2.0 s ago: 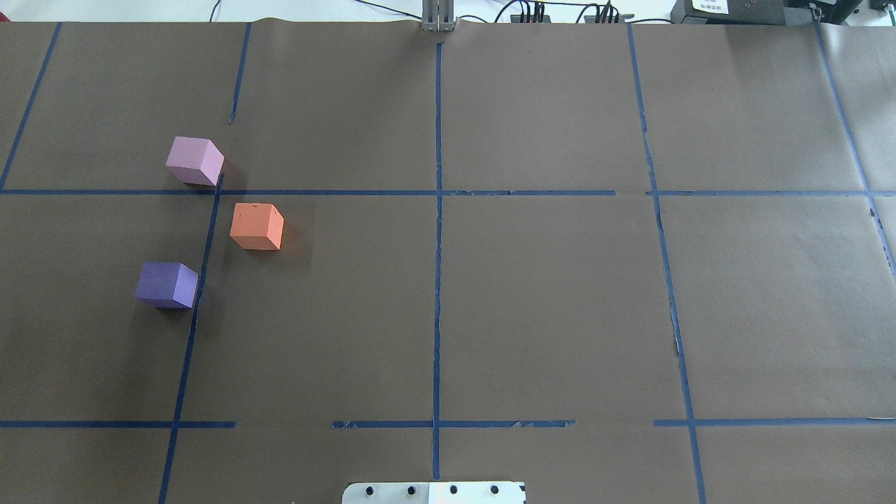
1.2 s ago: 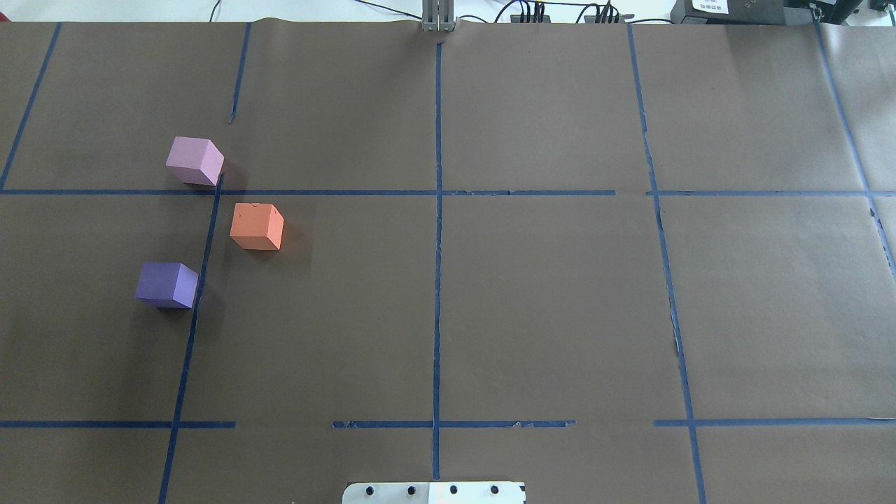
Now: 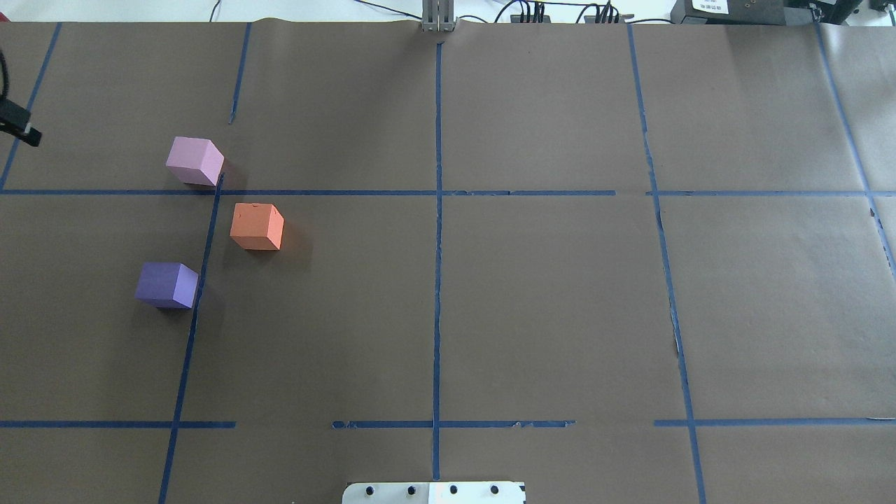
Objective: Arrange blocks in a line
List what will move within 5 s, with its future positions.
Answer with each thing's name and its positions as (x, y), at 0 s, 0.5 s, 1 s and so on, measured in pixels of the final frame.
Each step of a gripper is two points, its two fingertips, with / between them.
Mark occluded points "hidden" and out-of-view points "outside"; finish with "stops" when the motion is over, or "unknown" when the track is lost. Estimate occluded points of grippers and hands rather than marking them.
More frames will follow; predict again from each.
orange block: (258, 227) (258, 227) (258, 227) (258, 227) (258, 227) (258, 227) (258, 227) (258, 227) (258, 227) (234, 190) (183, 173)
robot's left gripper: outside/(26, 139) (114, 154)/(167, 156) (191, 194)/(242, 197) (212, 204)/(262, 206) (217, 212)/(267, 214) (226, 220)/(275, 223) (231, 228)/(279, 231) (232, 228)/(280, 232) (236, 229)/(280, 232) (237, 207)/(268, 209) (168, 166)/(202, 168)

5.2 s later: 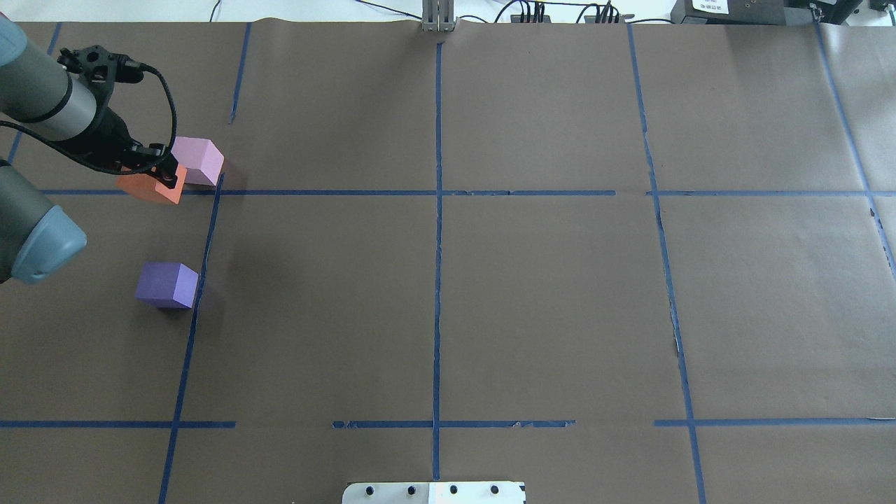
orange block: (153, 176) (137, 199) (156, 203) (167, 210) (173, 213) (176, 217) stops
robot's left gripper: (141, 177)/(175, 181) (121, 198)/(153, 204) (141, 201)/(172, 206) (154, 211)/(184, 215) (160, 213)/(190, 217) (162, 217)/(193, 220) (164, 220)/(194, 223) (165, 223)/(195, 226) (160, 222)/(203, 226) (153, 217)/(200, 221) (129, 197)/(179, 200)

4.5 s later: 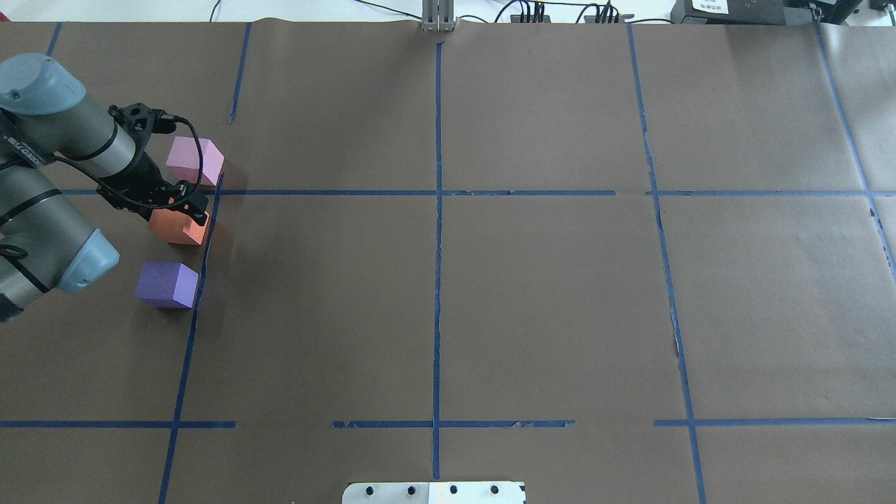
robot's left gripper: (154, 217)/(201, 222) (131, 199)/(181, 202) (50, 154)/(106, 158) outside outside outside outside outside outside outside outside

